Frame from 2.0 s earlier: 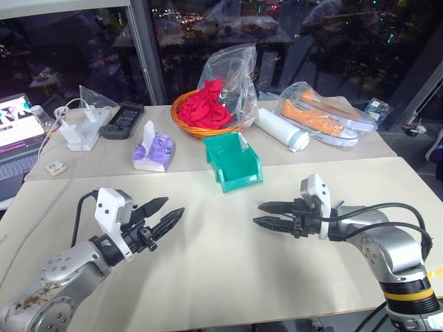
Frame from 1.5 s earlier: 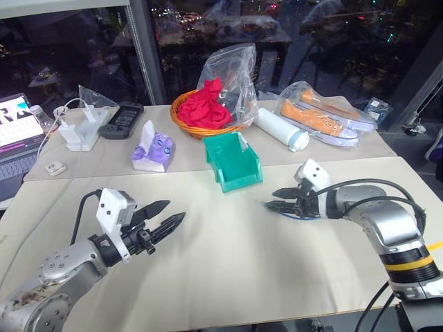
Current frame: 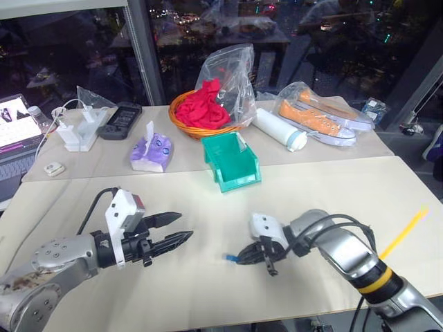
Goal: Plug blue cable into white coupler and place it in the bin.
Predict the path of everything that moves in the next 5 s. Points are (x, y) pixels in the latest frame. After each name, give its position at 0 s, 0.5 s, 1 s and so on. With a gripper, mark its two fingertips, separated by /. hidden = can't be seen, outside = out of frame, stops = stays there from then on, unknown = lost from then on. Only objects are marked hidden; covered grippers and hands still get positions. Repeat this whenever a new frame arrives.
blue network cable: (267, 253) (267, 252) (267, 252) (267, 252) (268, 255) (271, 228) (271, 210) (268, 206) (268, 204) (270, 199) (267, 200)
left gripper: (182, 215)/(194, 232) (189, 225)/(196, 246) (224, 236)/(226, 257) (232, 243)/(232, 264) (230, 254)/(231, 260) (237, 234)/(238, 240) (242, 220)/(243, 227) (242, 216)/(242, 222) (241, 215)/(242, 221) stops
right gripper: (237, 257)/(236, 262) (239, 241)/(238, 260) (249, 228)/(246, 248) (248, 230)/(243, 250) (248, 228)/(243, 248) (249, 243)/(243, 259) (244, 230)/(236, 235) (243, 216)/(237, 220) (242, 212)/(236, 215) stops

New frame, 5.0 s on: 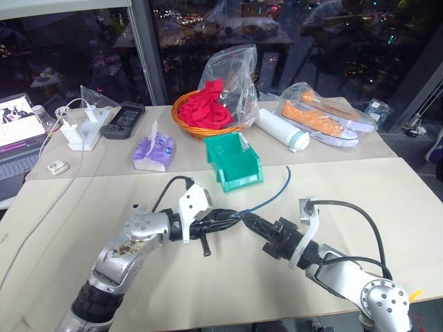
blue network cable: (267, 200) (267, 196) (276, 189) (278, 183) (268, 185) (270, 185) (271, 186) (272, 187) (282, 172) (280, 178) (271, 186)
small white coupler: (136, 209) (136, 209) hidden (136, 209) (136, 209) (136, 209) (139, 208) (147, 205) (210, 219) (237, 228) (246, 231)
left gripper: (239, 213)/(241, 219) (237, 209)/(244, 227) (184, 203)/(196, 214) (138, 204)/(158, 211) (116, 214)/(143, 214) (127, 210)/(154, 210) (132, 211)/(146, 210) (140, 210)/(153, 208) (207, 219)/(213, 226) (234, 226)/(240, 235) (243, 228)/(249, 238)
right gripper: (244, 212)/(239, 215) (242, 209)/(239, 212) (247, 207)/(244, 210) (248, 205)/(244, 209) (240, 210)/(237, 212) (242, 210)/(238, 212) (242, 211)/(239, 213) (246, 216)/(242, 219) (262, 205)/(257, 207) (258, 216)/(253, 219) (254, 223)/(249, 225)

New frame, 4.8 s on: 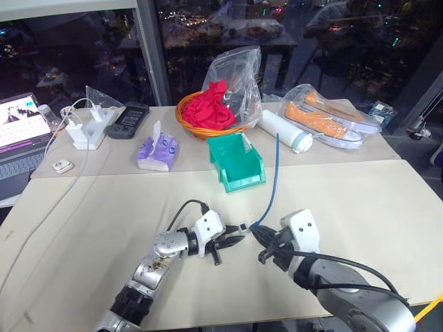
blue network cable: (273, 190) (269, 182) (275, 186) (271, 187) (270, 187) (264, 185) (262, 184) (262, 184) (261, 183) stops
small white coupler: (243, 230) (251, 233) (252, 233) (252, 233) (252, 233) (251, 233) stops
left gripper: (239, 227)/(245, 237) (248, 230)/(255, 240) (249, 230)/(255, 239) (249, 230)/(255, 239) (249, 230)/(255, 239) (248, 230)/(254, 239) stops

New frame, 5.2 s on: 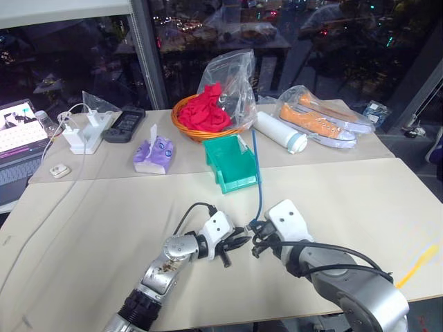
blue network cable: (258, 184) (246, 185) (250, 184) (255, 182) (261, 176) (260, 179) (258, 182) (256, 183) (251, 183) (247, 183) (244, 184)
right gripper: (255, 221)/(249, 224) (251, 219)/(246, 221) (254, 217)/(248, 220) (256, 216)/(251, 218) (260, 213)/(254, 216) (258, 216)/(252, 218) (256, 218)/(250, 221) (254, 220)/(249, 223) (252, 220)/(247, 223) (250, 220)/(244, 223) (247, 220)/(242, 223)

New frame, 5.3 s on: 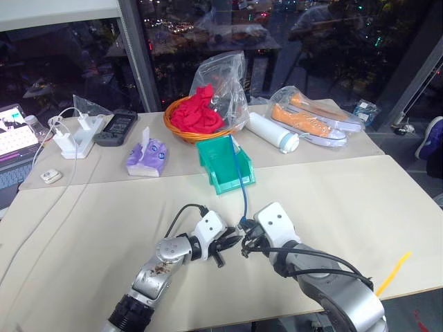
blue network cable: (242, 185) (244, 185) (245, 185) (240, 185) (235, 187) (231, 189) (230, 190) (230, 190) (230, 190) (225, 191) (218, 195)
small white coupler: (239, 231) (240, 231) (240, 232) (241, 232) (239, 233) (236, 233) (236, 234) (236, 234) (236, 234) (234, 235) (230, 238)
left gripper: (236, 228)/(243, 237) (236, 229)/(243, 237) (237, 229)/(244, 237) (237, 230)/(244, 238) (236, 230)/(242, 239) (234, 230)/(240, 239) (233, 231)/(239, 239) (233, 231)/(239, 239) (233, 231)/(239, 239) (232, 232)/(238, 240) (227, 236)/(233, 244)
right gripper: (246, 220)/(240, 223) (247, 220)/(241, 223) (247, 221)/(242, 223) (248, 222)/(242, 225) (245, 222)/(240, 225) (243, 222)/(237, 225) (242, 222)/(237, 225) (242, 222)/(237, 225) (242, 223)/(237, 225) (240, 223)/(235, 226) (235, 227)/(229, 229)

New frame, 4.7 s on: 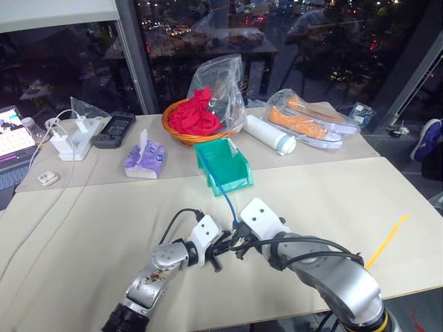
blue network cable: (222, 192) (216, 196) (217, 196) (225, 195) (232, 193) (239, 190) (256, 185) (257, 185) (251, 189) stops
small white coupler: (233, 235) (228, 240) (227, 240) (234, 237) (233, 237) (235, 233) (239, 223) (240, 223) (241, 229) stops
left gripper: (230, 232)/(237, 241) (225, 237)/(231, 245) (225, 237)/(231, 246) (231, 234)/(237, 243) (230, 234)/(237, 243) (231, 231)/(238, 238) (234, 222)/(242, 229) (236, 221)/(243, 228) (236, 226)/(244, 233) stops
right gripper: (239, 223)/(233, 226) (233, 228)/(227, 230) (233, 228)/(227, 230) (240, 225)/(234, 228) (239, 226)/(234, 230) (241, 223)/(236, 226) (248, 212)/(243, 216) (249, 211)/(241, 216) (246, 215)/(233, 222) (246, 219)/(231, 224) (242, 218)/(237, 220)

